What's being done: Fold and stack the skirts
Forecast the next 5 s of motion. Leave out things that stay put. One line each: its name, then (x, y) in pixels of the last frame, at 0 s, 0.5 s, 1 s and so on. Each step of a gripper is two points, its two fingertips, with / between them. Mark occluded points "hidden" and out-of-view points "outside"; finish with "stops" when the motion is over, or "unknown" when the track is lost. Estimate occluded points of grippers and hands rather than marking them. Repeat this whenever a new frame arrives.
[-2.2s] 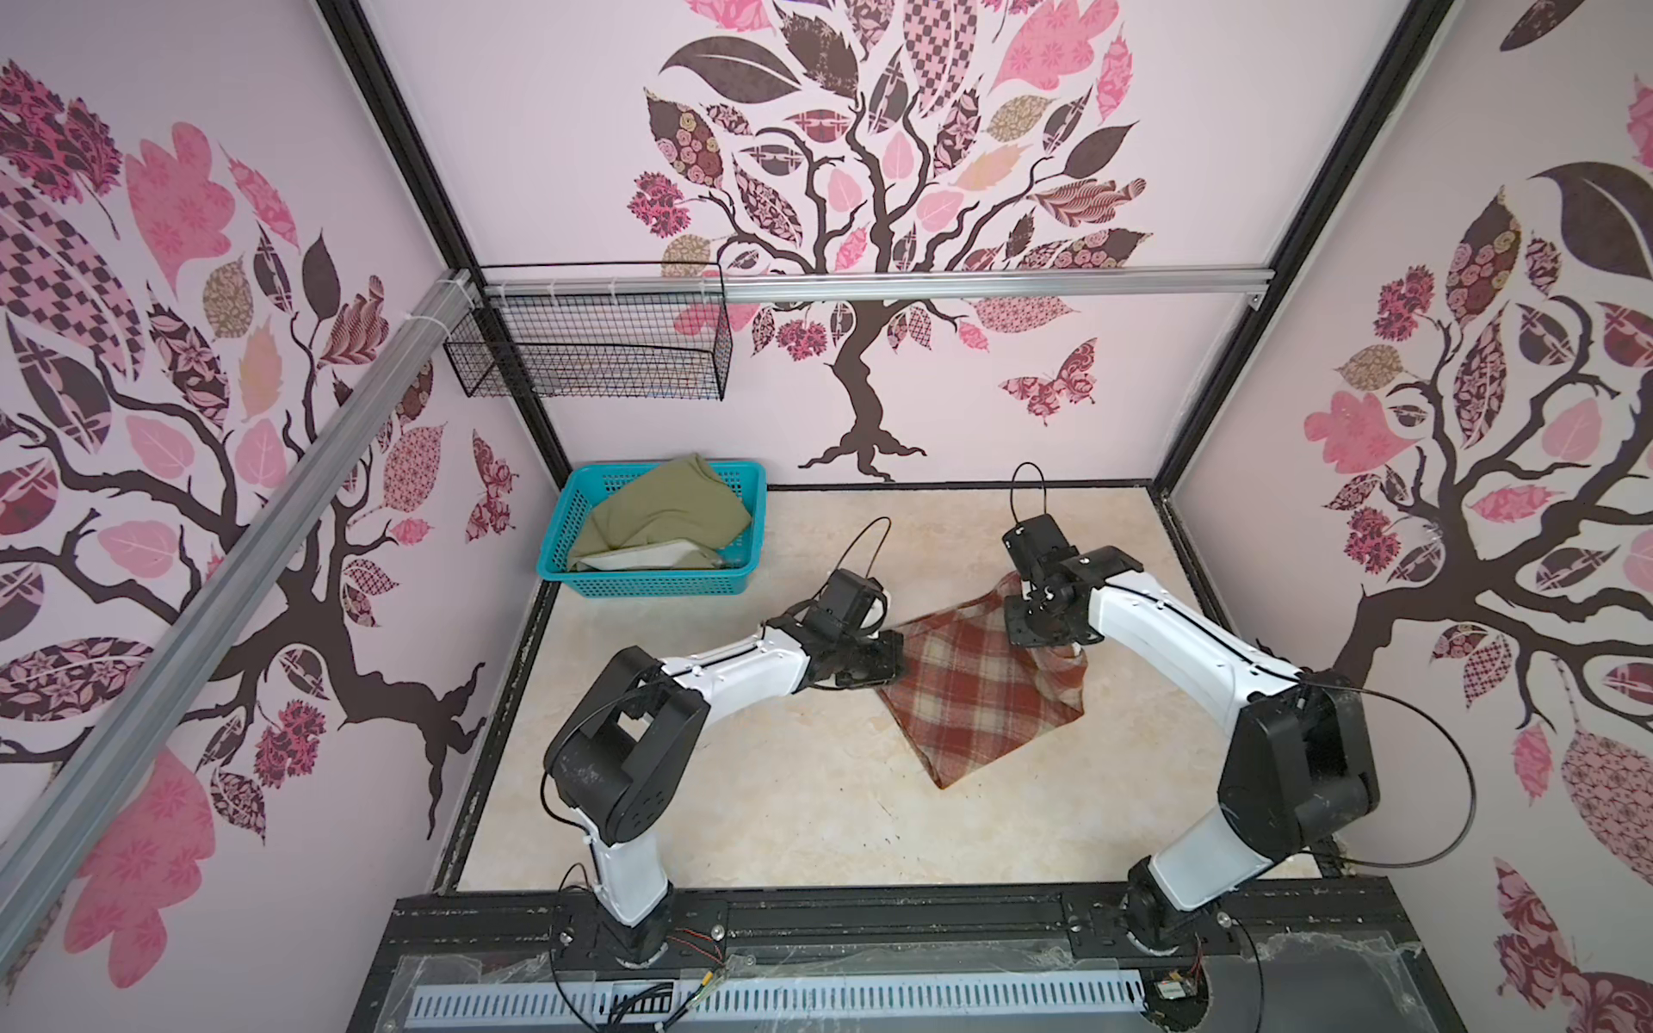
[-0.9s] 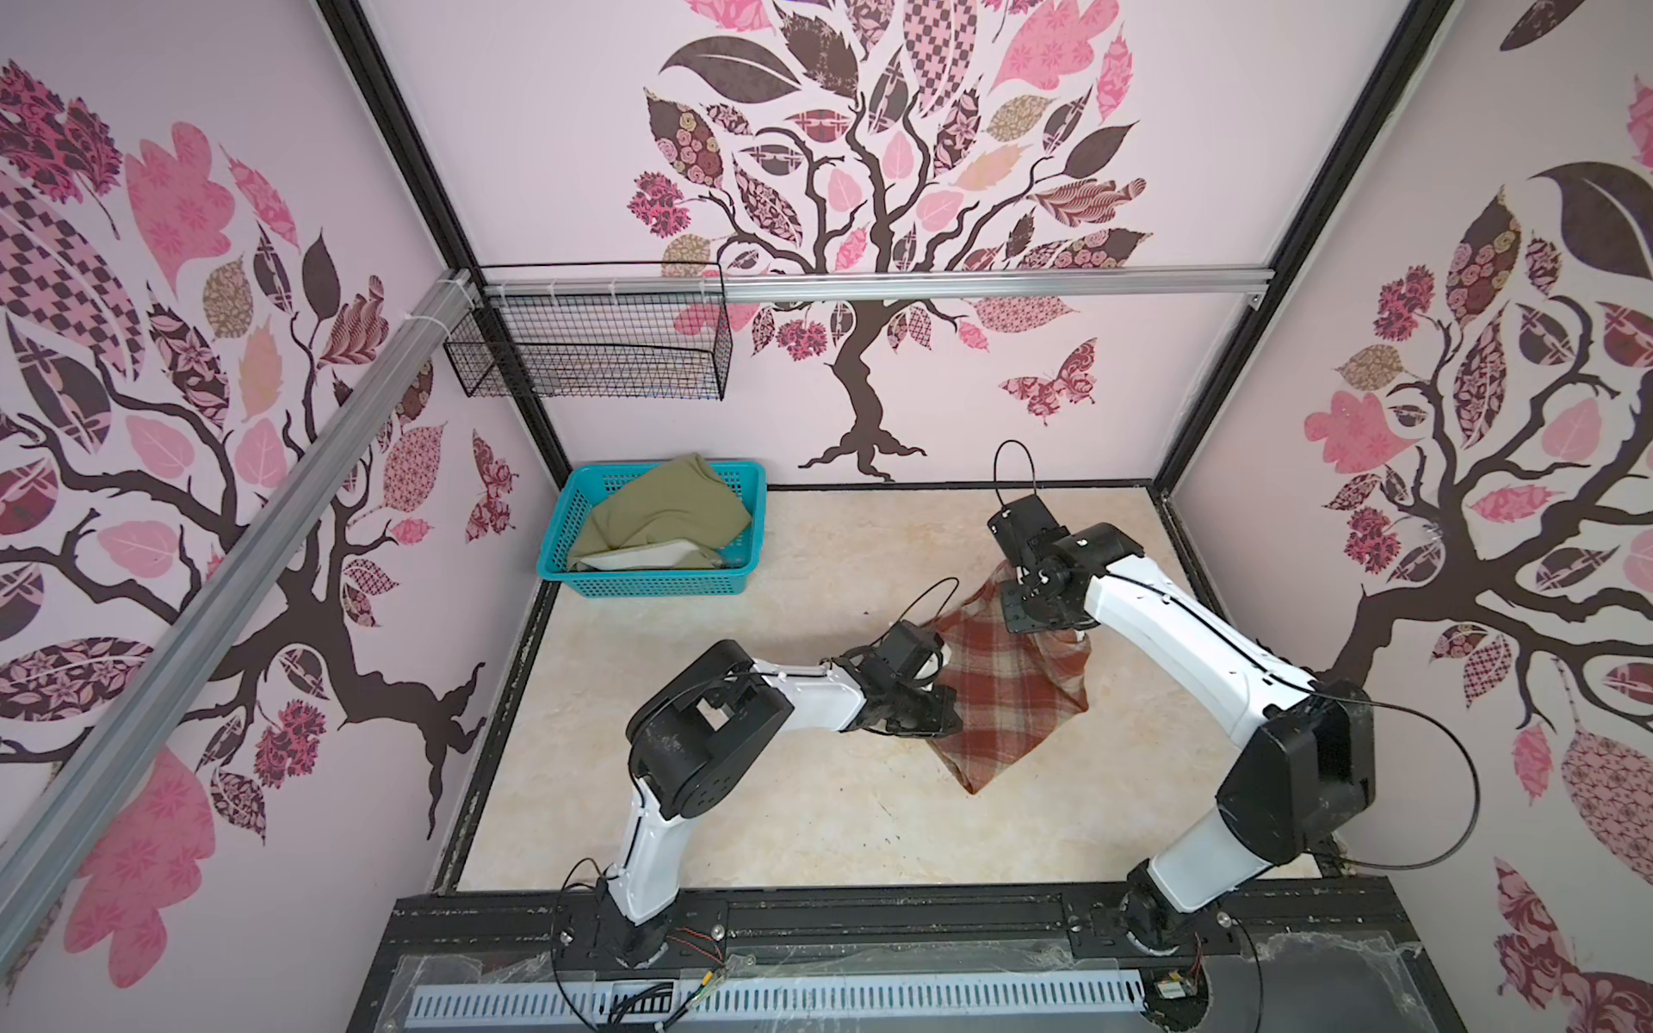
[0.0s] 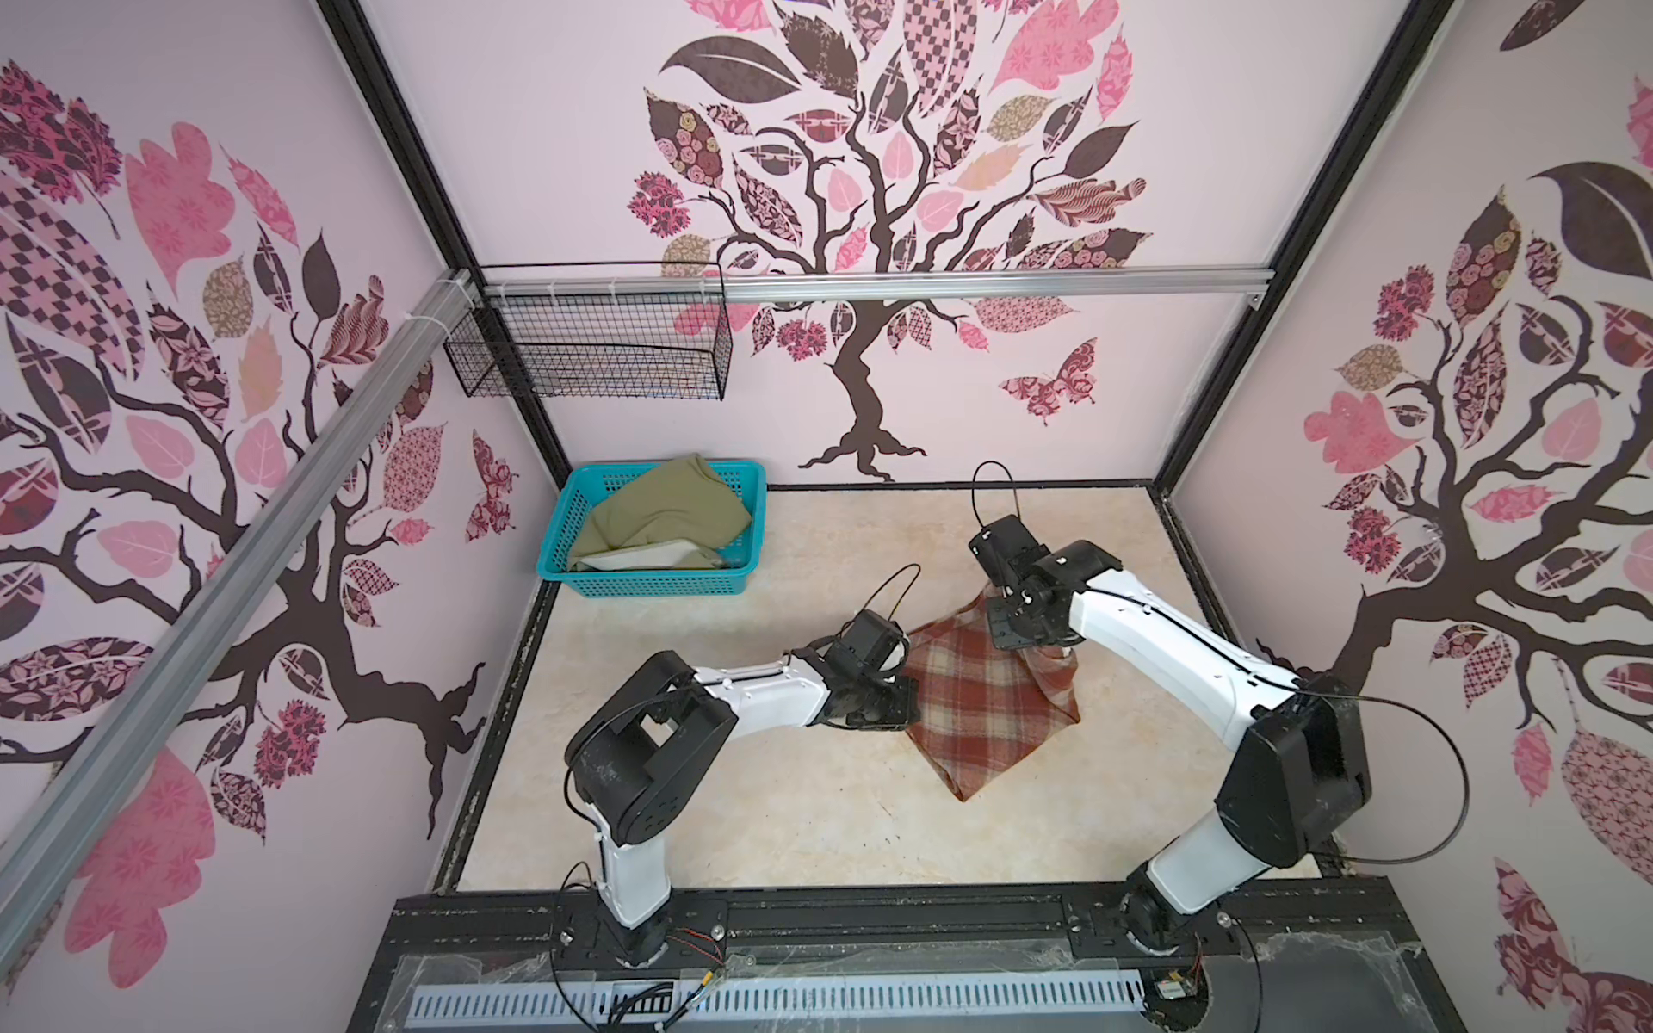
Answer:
red plaid skirt: (987, 690) (984, 697) (981, 704) (977, 710) (972, 714) (968, 715) (967, 717) (965, 719) stops
robot's right gripper: (1019, 629)/(1027, 627) (992, 649)/(1000, 647) (971, 668)/(978, 666) (954, 683)/(961, 682) (950, 694)/(957, 693) (949, 689)/(956, 688) (942, 682)/(950, 681) (935, 708)/(942, 708) (927, 702)/(934, 703) stops

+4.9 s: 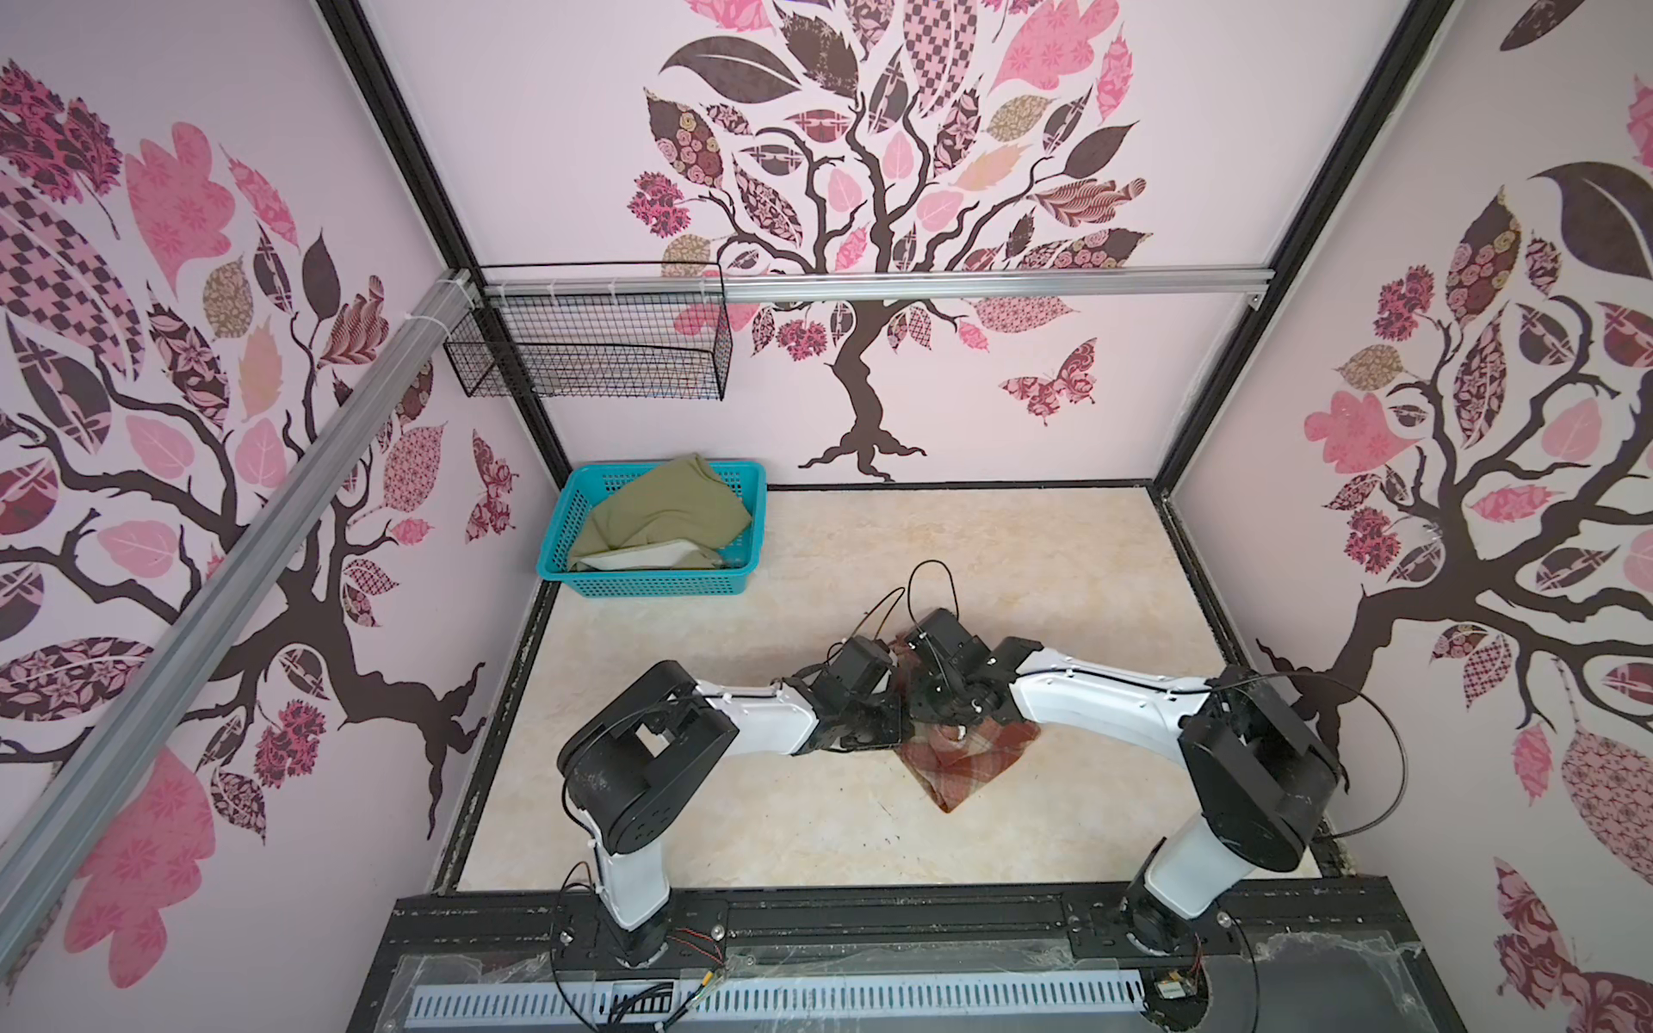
robot's left gripper: (910, 734)/(910, 734) (894, 738)/(895, 738) (857, 725)/(858, 725) (849, 726)/(850, 726) (867, 730)/(868, 730) (879, 723)/(880, 723) (890, 717)/(891, 717) stops
robot's right gripper: (915, 705)/(922, 706) (912, 706)/(919, 707) (901, 706)/(925, 708) (893, 704)/(925, 707) (888, 693)/(927, 697) (898, 678)/(940, 684) (965, 672)/(1007, 679) (978, 698)/(1014, 707) (969, 679)/(1007, 687) (917, 683)/(953, 686) (895, 699)/(929, 702)

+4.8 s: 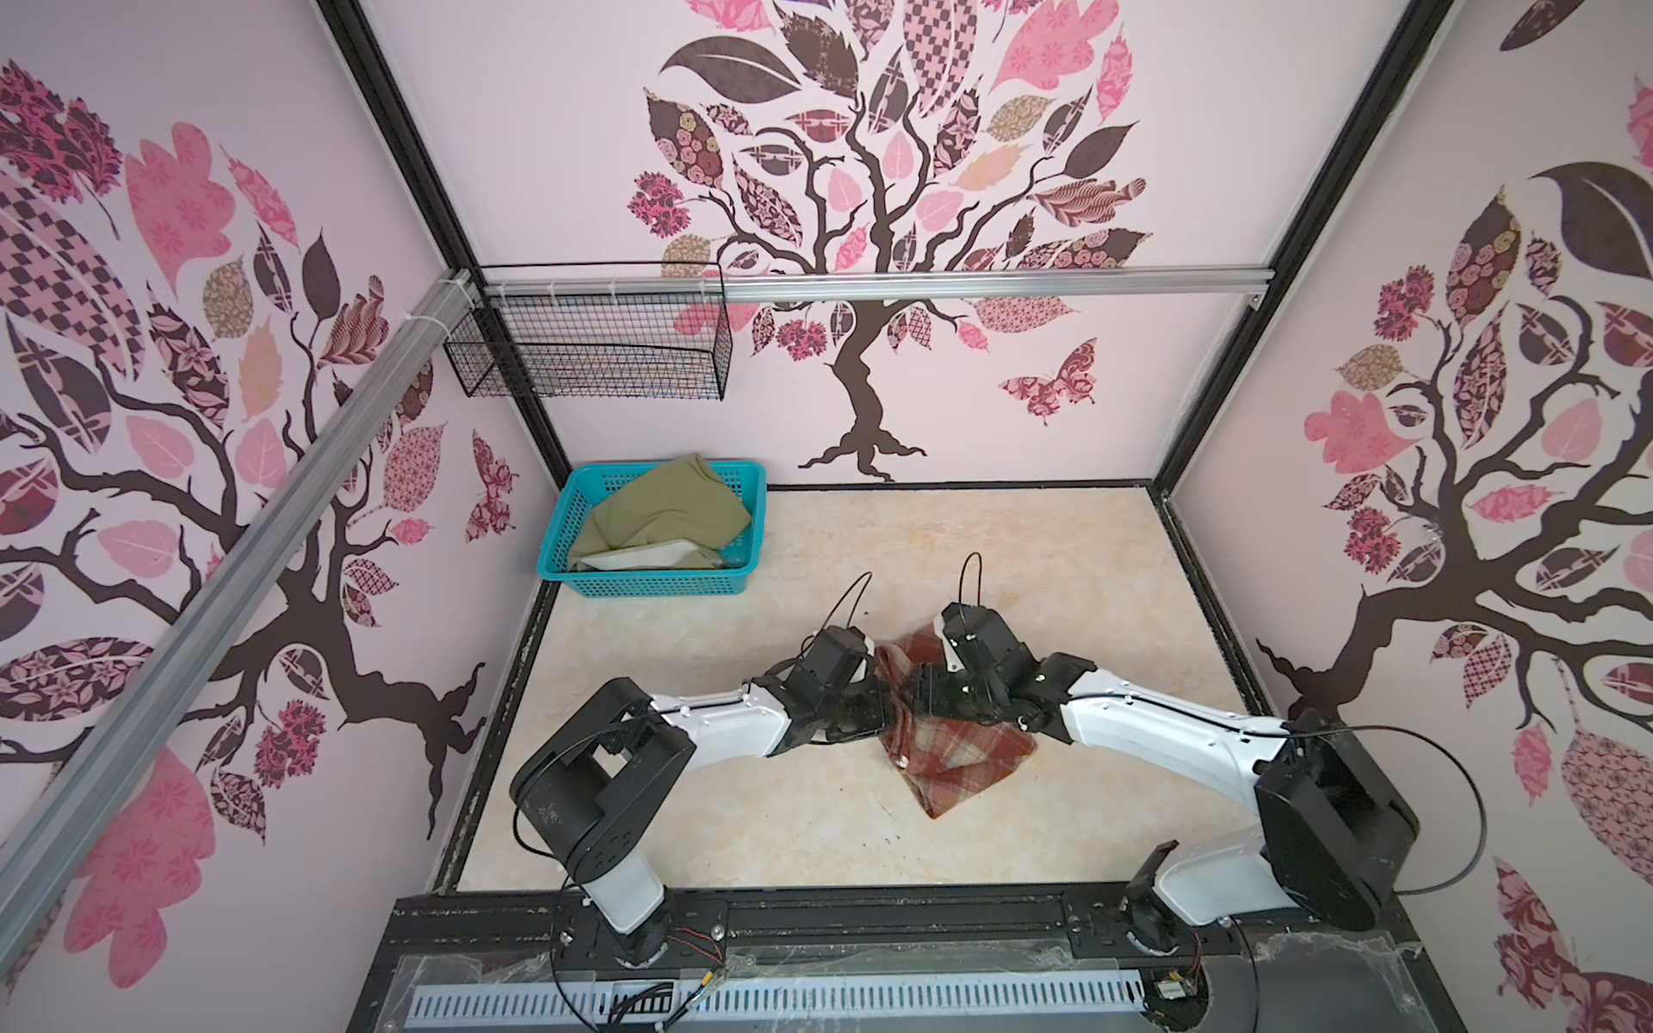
robot's right gripper: (899, 693)/(934, 697) (894, 709)/(924, 711) (889, 711)/(922, 713) (891, 713)/(910, 714) (902, 716)/(907, 716) (912, 699)/(917, 699) (921, 688)/(926, 687) (941, 677)/(946, 676) (935, 681)/(940, 680) (921, 700)/(926, 699) (908, 710)/(916, 708)

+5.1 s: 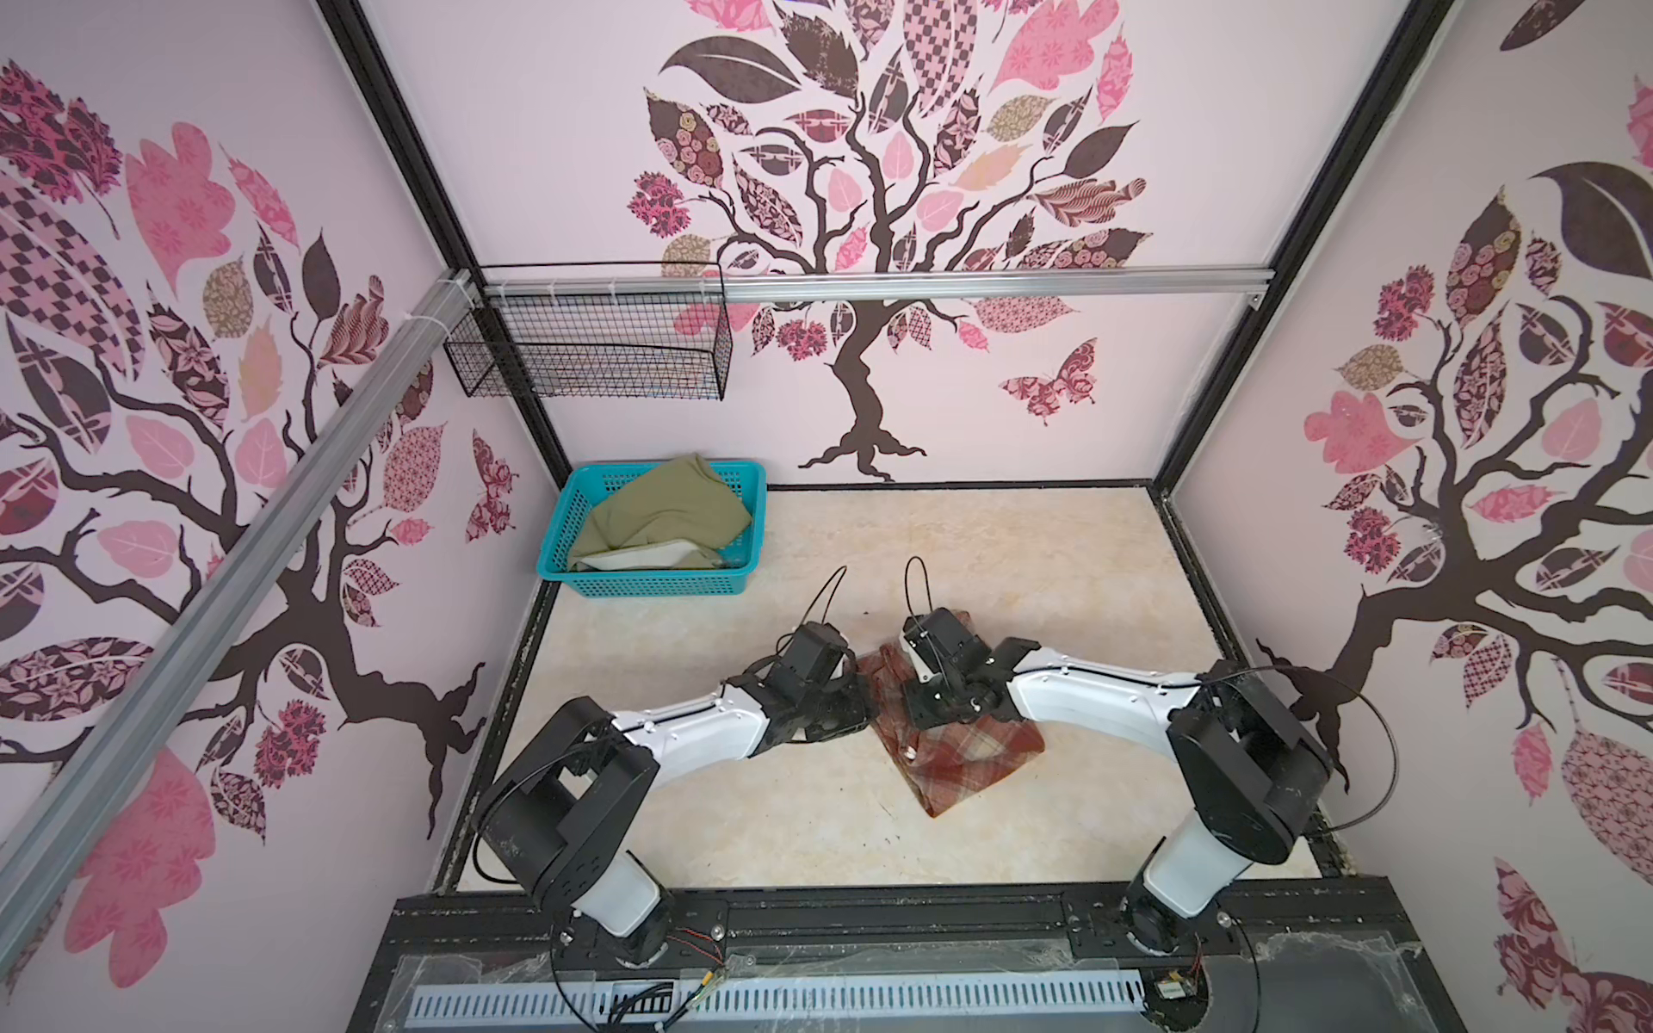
red plaid skirt: (948, 726) (948, 721) (940, 719) (932, 717) (925, 715) (918, 709) stops
robot's left gripper: (876, 713)/(877, 712) (882, 687)/(883, 687) (931, 682)/(931, 682) (904, 684)/(904, 684) (907, 637)/(907, 637) (903, 723)/(904, 723) (875, 714)/(875, 714) (877, 680)/(878, 680) (867, 650)/(877, 648) (860, 664)/(874, 659) (850, 662)/(867, 656)
robot's right gripper: (903, 711)/(916, 709) (914, 692)/(949, 691) (997, 699)/(998, 699) (984, 735)/(985, 735) (943, 692)/(944, 692) (966, 654)/(967, 654) (975, 676)/(976, 676) (977, 740)/(978, 740) (975, 654)/(1000, 662) (956, 660)/(986, 665) (950, 666)/(976, 670)

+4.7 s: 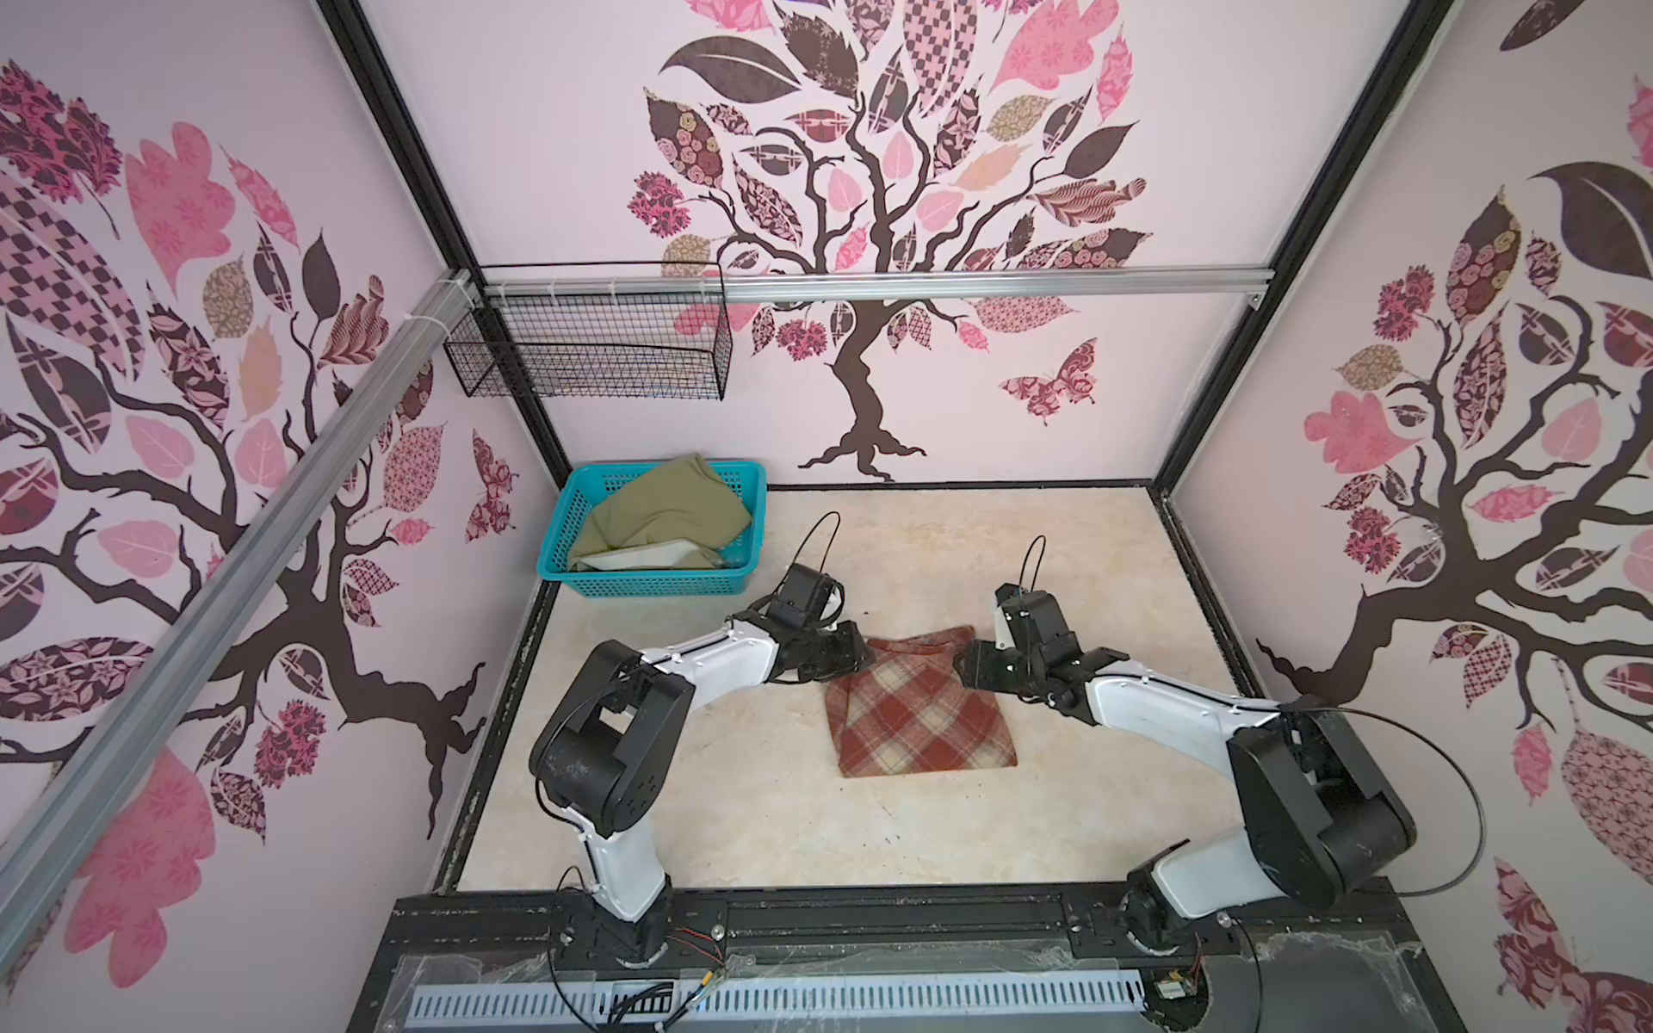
red plaid skirt: (917, 705) (915, 703) (912, 702) (906, 701) (900, 699) (897, 695) (932, 654) (985, 603) (1033, 562) stops
robot's left gripper: (857, 663)/(872, 658) (850, 666)/(865, 661) (857, 650)/(858, 649) (842, 664)/(844, 664) (818, 650)/(834, 645) (811, 647)/(827, 642) (804, 649)/(818, 644) (799, 651)/(813, 647) (794, 625)/(807, 620) (791, 626)/(804, 621) (722, 587)/(737, 577)
robot's right gripper: (954, 661)/(983, 666) (947, 662)/(972, 665) (957, 663)/(959, 663) (946, 662)/(961, 664) (948, 681)/(982, 684) (955, 682)/(956, 683) (988, 647)/(991, 648) (1049, 597)/(1052, 598) (1089, 563)/(1092, 564) (1085, 543)/(1106, 550) (1097, 519)/(1129, 532)

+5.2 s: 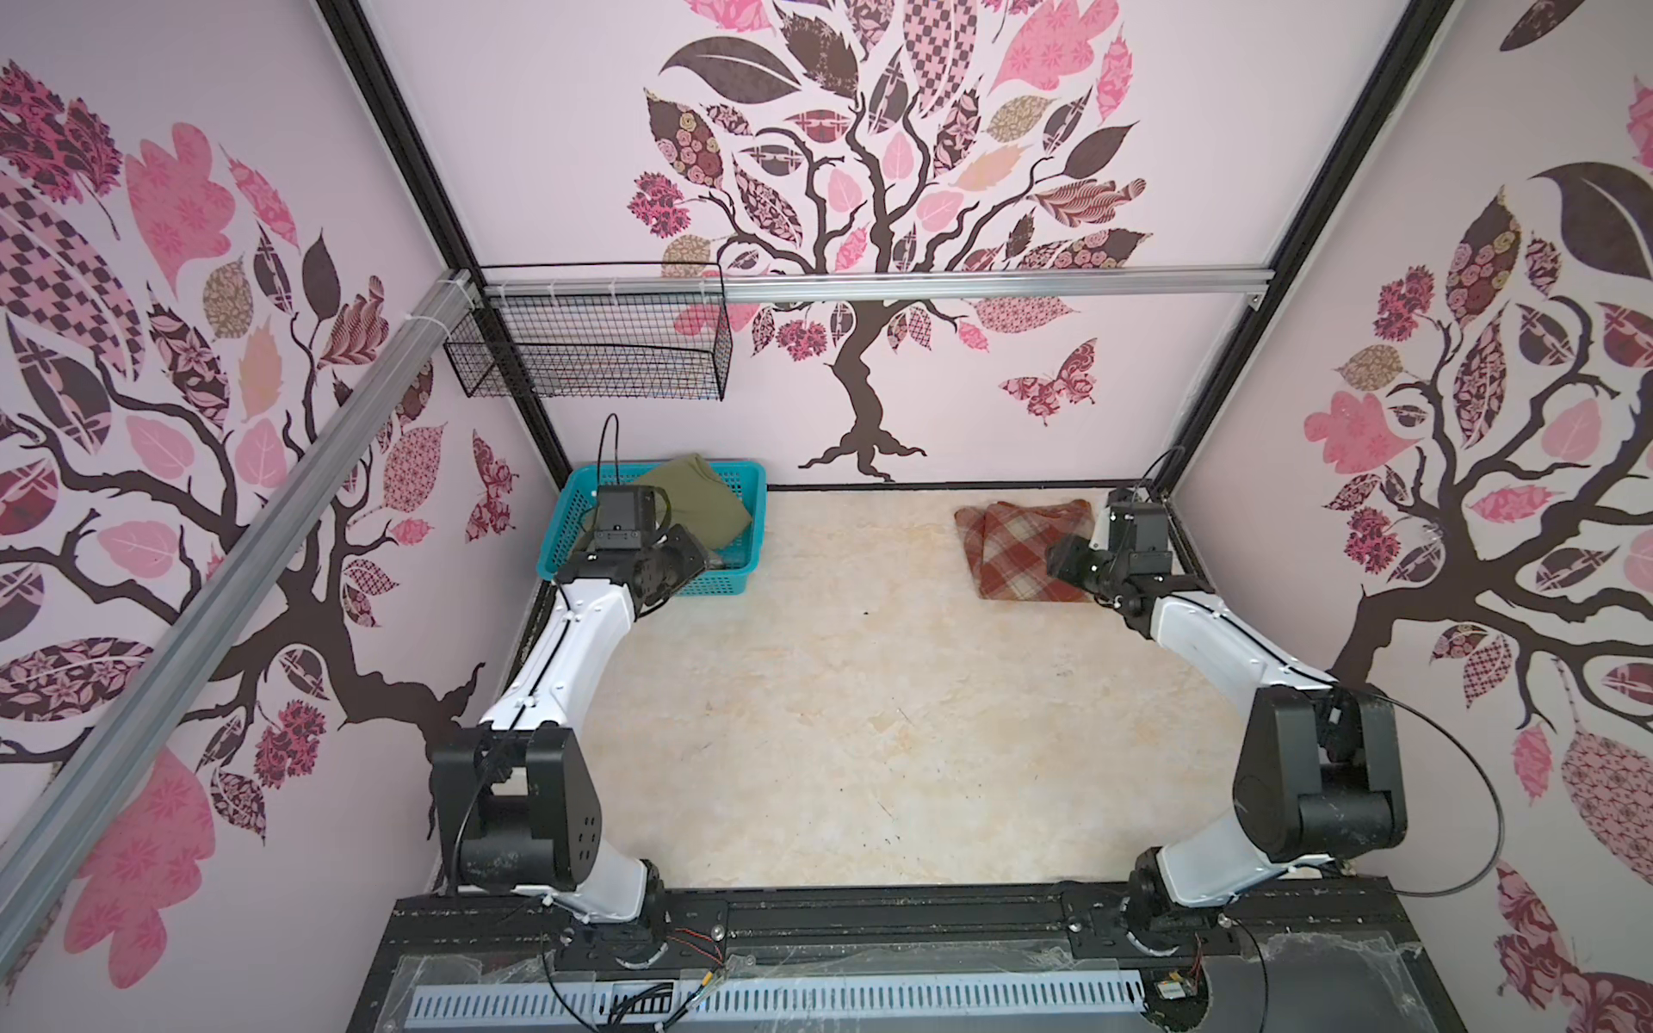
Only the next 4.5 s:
olive green skirt: (664, 519) (664, 519) (664, 519) (664, 519) (664, 519) (663, 520) (661, 521) (682, 533) (791, 584) (901, 635)
robot's left gripper: (685, 565)/(704, 550) (596, 555)/(618, 539) (573, 567)/(596, 552) (569, 562)/(595, 543) (593, 553)/(593, 553) (595, 482)/(596, 481) (608, 409)/(608, 409) (610, 328)/(610, 328) (811, 398)/(811, 397) (837, 500)/(837, 500)
robot's right gripper: (1048, 547)/(1077, 559) (997, 579)/(1024, 590) (986, 572)/(1013, 583) (982, 574)/(1008, 584) (983, 576)/(1009, 586) (983, 573)/(1009, 583) (996, 556)/(1023, 566) (983, 566)/(1009, 574) (988, 567)/(1017, 575) (991, 582)/(1023, 588)

